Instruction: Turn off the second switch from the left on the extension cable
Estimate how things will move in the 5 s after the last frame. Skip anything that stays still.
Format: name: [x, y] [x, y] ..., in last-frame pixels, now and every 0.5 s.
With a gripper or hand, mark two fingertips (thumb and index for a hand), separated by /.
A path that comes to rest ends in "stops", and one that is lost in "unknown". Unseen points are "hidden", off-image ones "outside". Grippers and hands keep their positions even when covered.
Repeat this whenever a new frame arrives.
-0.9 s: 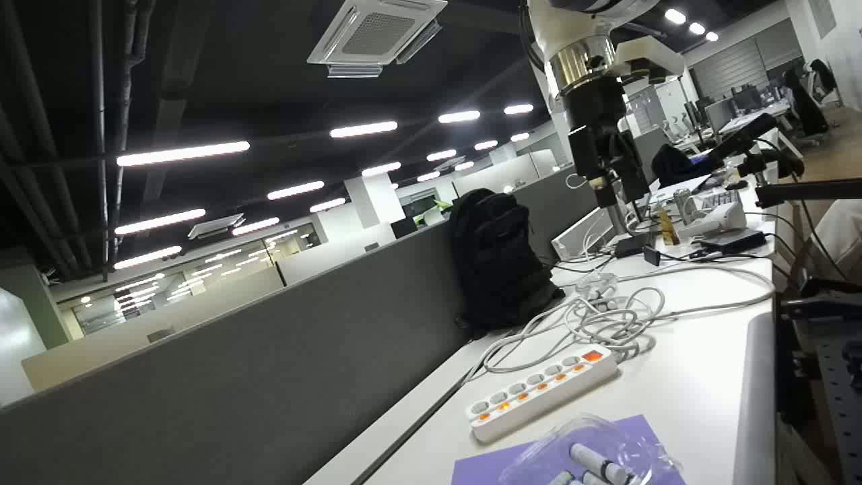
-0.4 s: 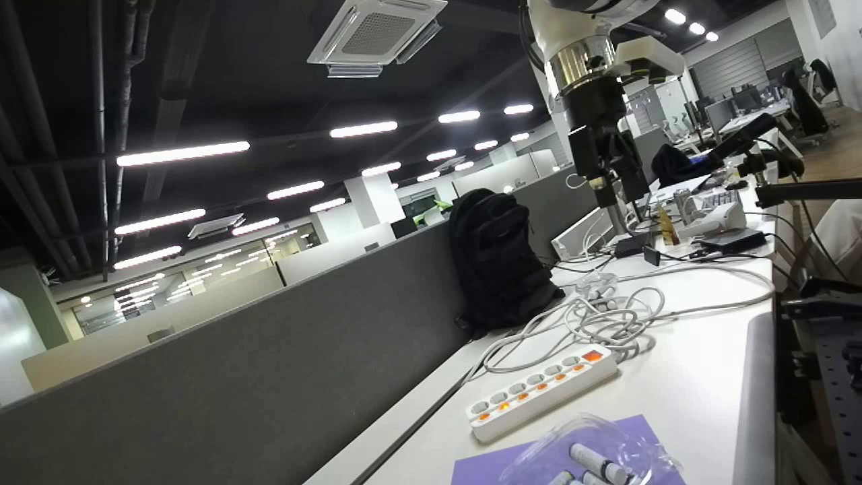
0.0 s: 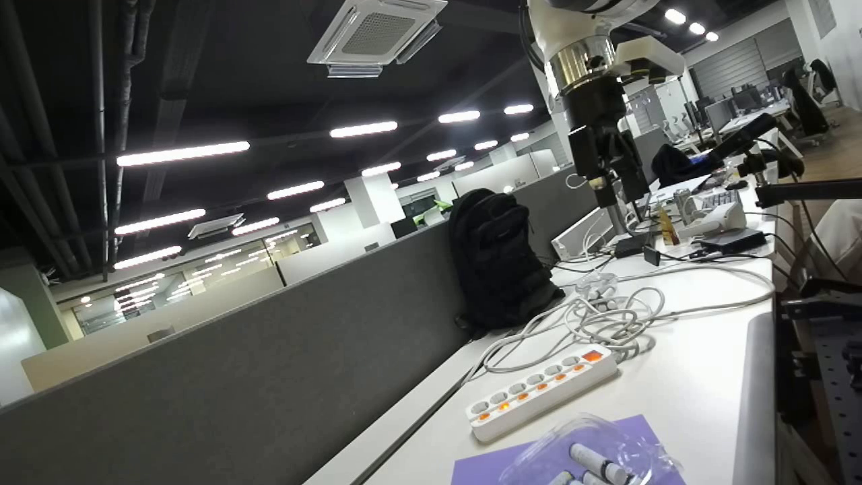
human hand: outside outside [853, 151]/[851, 164] [840, 158]/[832, 165] [838, 162]/[830, 167] [842, 163]/[834, 168] outside outside outside outside outside
gripper: [632, 199]/[608, 205] [603, 205]/[578, 213] [567, 238]/[542, 251] [546, 295]/[533, 302] [519, 322]/[519, 322] [515, 340]/[514, 340] [512, 345]/[512, 345] [507, 354]/[507, 354] [494, 376]/[494, 376] [496, 394]/[496, 395] [497, 394]/[497, 395]

